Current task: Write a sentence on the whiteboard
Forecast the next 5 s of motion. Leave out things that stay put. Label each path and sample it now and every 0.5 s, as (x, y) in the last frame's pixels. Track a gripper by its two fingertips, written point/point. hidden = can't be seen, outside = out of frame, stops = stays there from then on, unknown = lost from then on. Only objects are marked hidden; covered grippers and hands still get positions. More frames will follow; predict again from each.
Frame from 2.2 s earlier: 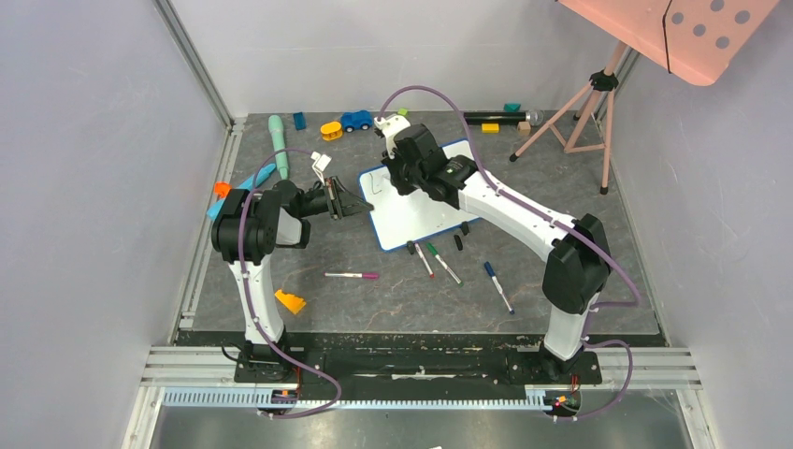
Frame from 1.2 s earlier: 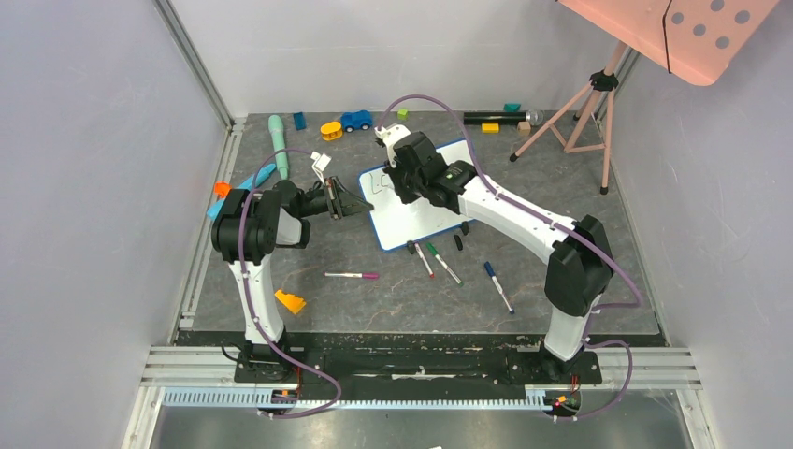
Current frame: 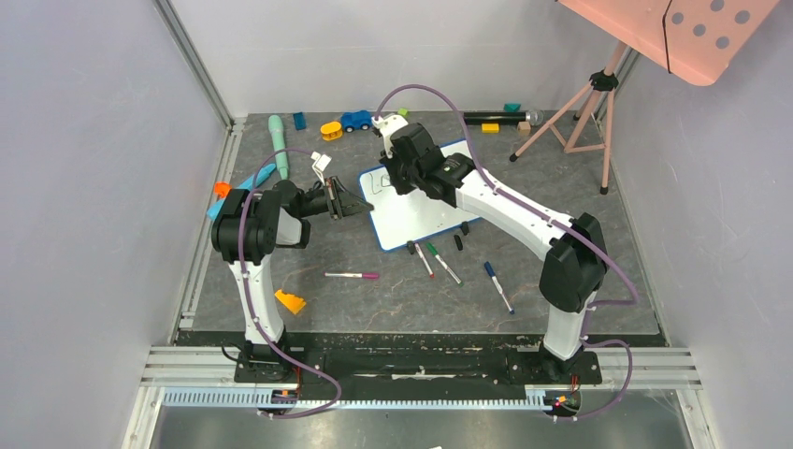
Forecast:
black marker: (392, 179) (400, 181) (410, 184) (410, 183) (410, 183) (407, 183) (403, 180) (403, 181) (403, 184) (406, 188) (406, 182)
robot's right gripper: (395, 178)/(396, 177) (400, 184)/(402, 183) (412, 181)/(413, 180) (412, 179)/(414, 178) (412, 180)/(413, 179) (407, 179)/(408, 178) (404, 178)/(406, 177) (405, 180)/(406, 179) (406, 184)/(408, 183) (408, 186)/(410, 185) (408, 179)/(410, 178)

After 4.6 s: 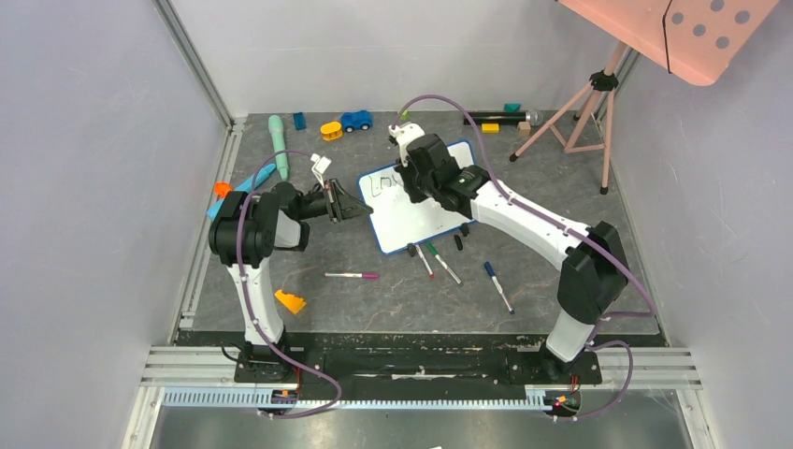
black marker: (406, 187) (406, 179) (410, 179) (413, 182) (412, 182) (412, 180) (414, 177) (414, 176) (412, 181) (416, 183) (423, 180)
robot's right gripper: (409, 185)/(410, 184) (408, 175)/(409, 174) (413, 179)/(415, 178) (415, 179)/(417, 178) (412, 179)/(414, 179) (414, 178)/(416, 177) (419, 175)/(420, 175) (415, 172)/(417, 172) (414, 180)/(415, 179) (419, 181)/(420, 180) (424, 178)/(426, 177)

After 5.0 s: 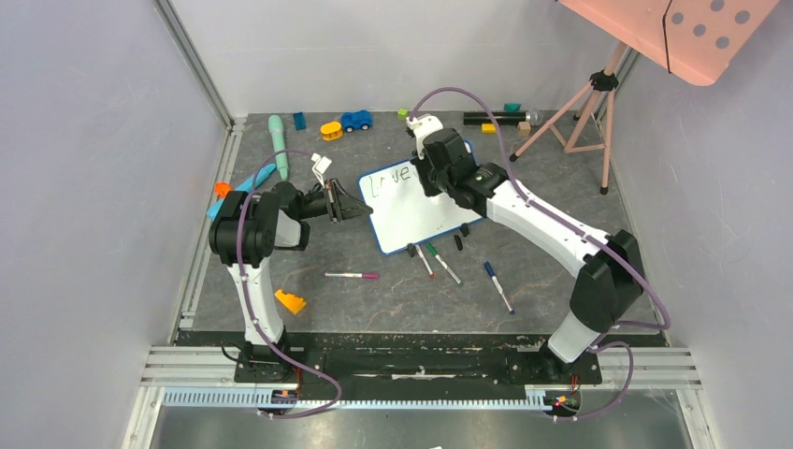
black marker: (424, 180) (433, 173) (433, 171) (426, 187) (417, 193) (412, 192) (410, 190) (411, 195) (413, 202) stops
robot's right gripper: (424, 177)/(426, 176) (434, 168)/(436, 167) (430, 166)/(432, 166) (430, 189)/(431, 188) (417, 194)/(419, 193) (412, 191)/(413, 190) (410, 189)/(412, 188) (412, 193)/(413, 192) (414, 201)/(415, 200) stops

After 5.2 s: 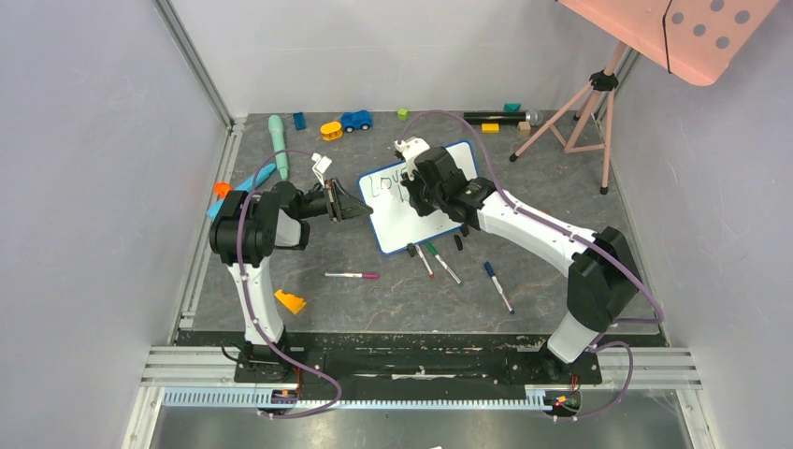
black marker: (413, 201) (414, 197) (416, 201) (420, 201) (422, 198) (420, 200) (419, 201) (422, 197) (420, 196) (424, 196) (428, 196)

